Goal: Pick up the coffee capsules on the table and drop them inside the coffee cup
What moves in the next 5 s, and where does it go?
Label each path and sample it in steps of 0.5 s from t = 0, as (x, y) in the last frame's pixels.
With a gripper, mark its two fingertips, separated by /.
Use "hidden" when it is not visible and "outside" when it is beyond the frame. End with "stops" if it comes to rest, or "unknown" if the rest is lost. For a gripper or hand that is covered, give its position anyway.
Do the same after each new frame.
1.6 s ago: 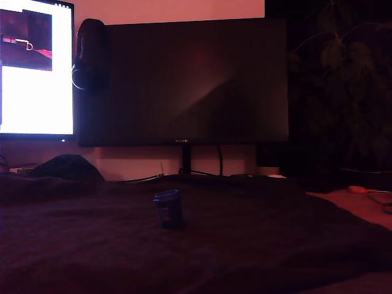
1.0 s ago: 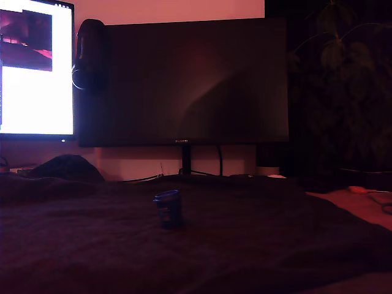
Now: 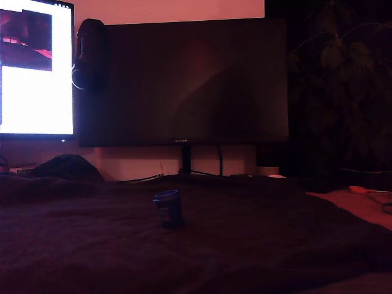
gripper: outside outside outside (32, 141)/(32, 141) (69, 162)/(75, 159) (87, 172)/(117, 159) (105, 189)/(137, 179) (136, 208)/(170, 201) (157, 213)/(192, 208) (166, 217)/(201, 214) (171, 221)/(191, 219)

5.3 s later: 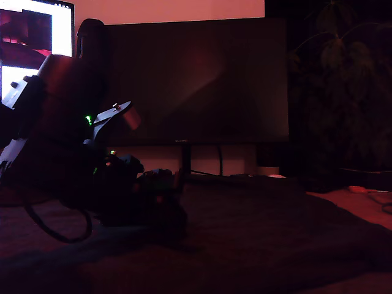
blue coffee capsule: hidden hidden hidden hidden (130, 116) (108, 109) (78, 96) (39, 84) (3, 69) hidden hidden
gripper: (174, 221)/(188, 220) (175, 221)/(189, 220) (172, 184)/(185, 181) (158, 151)/(171, 147) (137, 127)/(151, 123) (107, 121)/(121, 117) (76, 105)/(90, 101) (39, 98)/(54, 95) outside/(16, 80) outside outside

